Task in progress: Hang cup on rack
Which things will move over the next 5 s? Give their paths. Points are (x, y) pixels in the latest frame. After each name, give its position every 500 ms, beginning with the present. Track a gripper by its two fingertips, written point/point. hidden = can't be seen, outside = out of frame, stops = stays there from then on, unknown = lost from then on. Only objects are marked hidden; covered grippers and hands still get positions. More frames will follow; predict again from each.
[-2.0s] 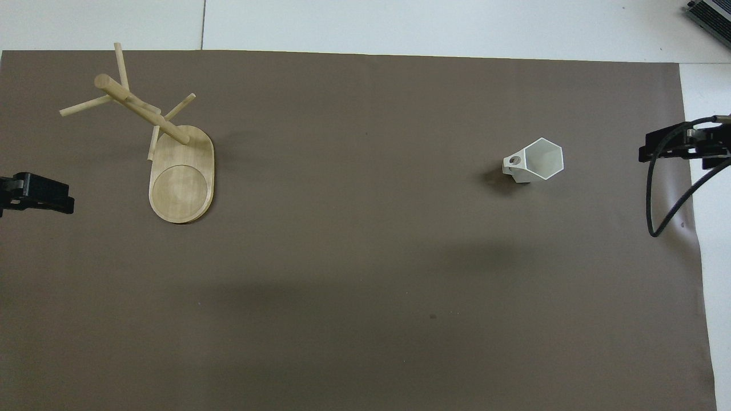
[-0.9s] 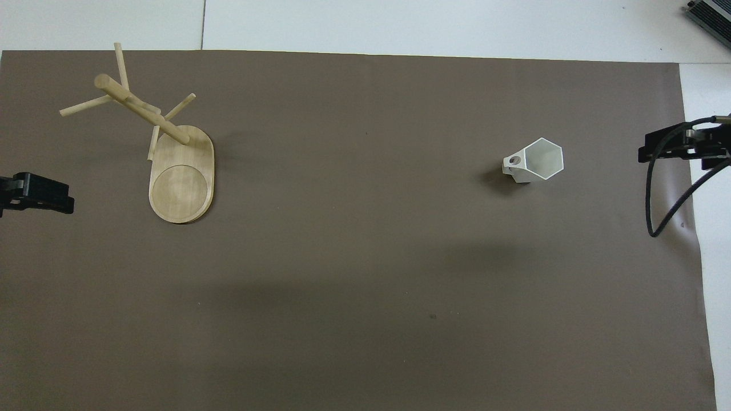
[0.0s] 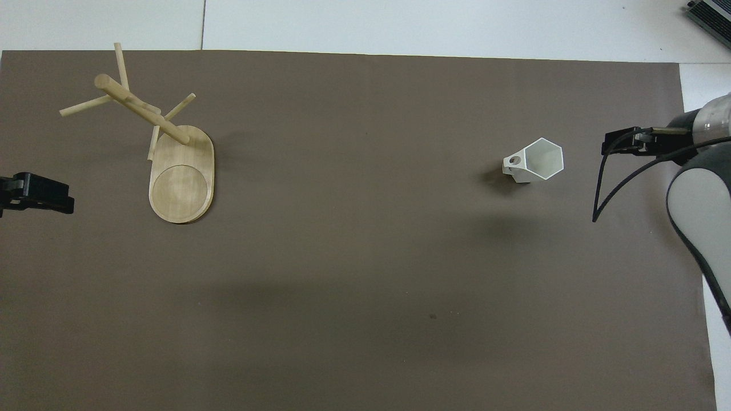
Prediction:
white faceted cup: (535, 160) (535, 160) (535, 160) (535, 160) (535, 160) (535, 160) (538, 155) (538, 156) (525, 155) (481, 152) (420, 153)
robot's right gripper: (657, 155)/(606, 148) (619, 153)/(574, 147) (599, 159)/(557, 154) (589, 160)/(549, 155) (581, 162)/(542, 156) (567, 160)/(542, 157) (556, 155)/(554, 155) (556, 158)/(554, 157) (545, 157)/(543, 156) (501, 154)/(499, 153) (440, 154)/(438, 153)

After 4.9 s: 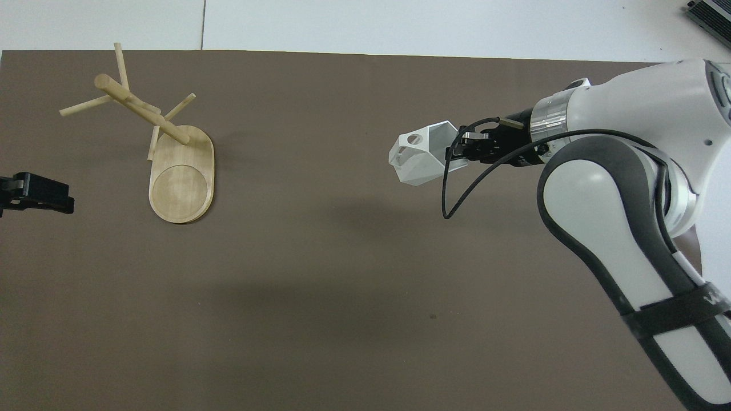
white faceted cup: (428, 153) (372, 156) (324, 153) (293, 146) (274, 144) (260, 146) (252, 150) (243, 153) (242, 156) (240, 160) (237, 161)
robot's left gripper: (65, 205)/outside (70, 210)/(3, 214) (124, 203)/(64, 226) (157, 162)/(127, 217) (189, 126)/(187, 184) (220, 131)/(216, 187) (236, 141)/(230, 197) (227, 141)/(220, 200) (225, 141)/(218, 200) (224, 147)/(221, 189) (221, 147)/(218, 189)
robot's right gripper: (447, 154)/(445, 154) (393, 159)/(391, 158) (347, 159)/(345, 158) (318, 153)/(316, 152) (301, 150)/(299, 149) (291, 153)/(289, 152) (283, 156)/(281, 154) (274, 161)/(272, 160) (273, 162)/(271, 160) (272, 166)/(270, 164) (275, 165)/(266, 160)

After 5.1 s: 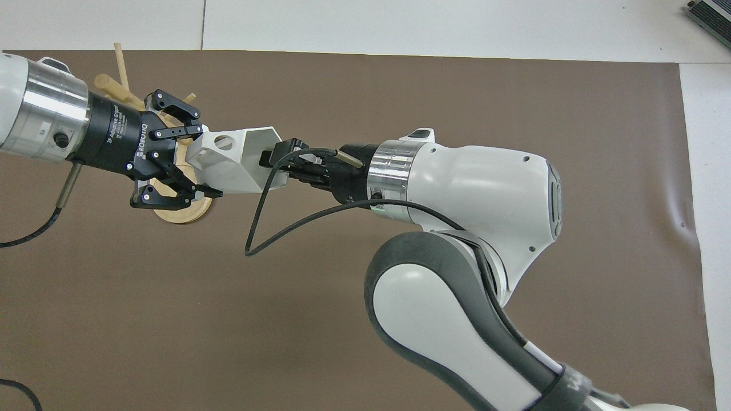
white faceted cup: (236, 161) (234, 168) (227, 150) (214, 141) (200, 134) (190, 130) (185, 126) (183, 122) (181, 117) (177, 114) (175, 114)
robot's left gripper: (220, 147)/(216, 190) (217, 155)/(214, 197) (203, 145)/(211, 183) (189, 145)/(206, 176) (177, 146)/(200, 169) (168, 146)/(194, 165) (166, 144)/(193, 158) (165, 140)/(193, 153) (164, 138)/(192, 150) (162, 135)/(190, 144) (161, 136)/(190, 140)
robot's right gripper: (279, 166)/(264, 158) (303, 173)/(263, 149) (319, 166)/(281, 140) (377, 138)/(341, 119) (475, 131)/(436, 135) (579, 143)/(536, 156) (616, 163)/(568, 169) (656, 173)/(603, 176) (686, 174)/(627, 172) (696, 174)/(636, 172) (696, 174)/(635, 172)

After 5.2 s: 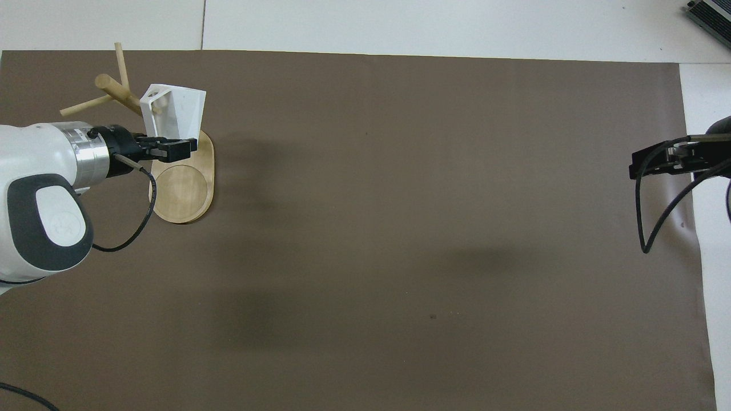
white faceted cup: (174, 114) (166, 112) stops
robot's left gripper: (162, 138)/(191, 142) (154, 135)/(183, 138) (151, 135)/(179, 137) (151, 137)/(180, 139) (150, 140)/(186, 144) (148, 145)/(187, 158) (136, 141)/(169, 173) (137, 152)/(141, 206) (140, 175)/(105, 219) (130, 181)/(74, 201) (105, 181)/(41, 189)

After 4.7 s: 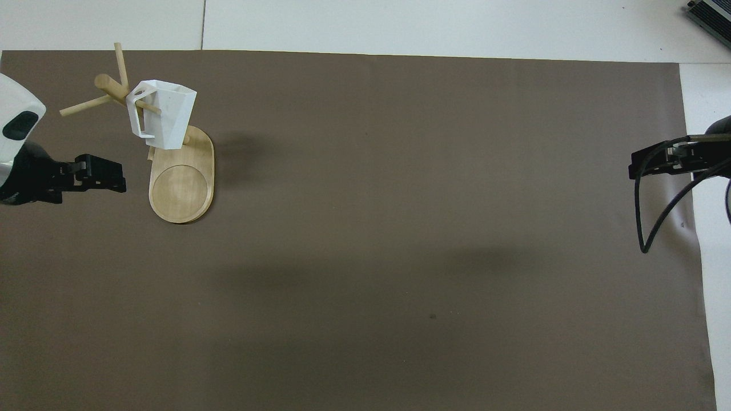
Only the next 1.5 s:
robot's left gripper: (119, 184)/(59, 195) (102, 179)/(38, 186) (98, 184)/(34, 186) (95, 199)/(30, 201)

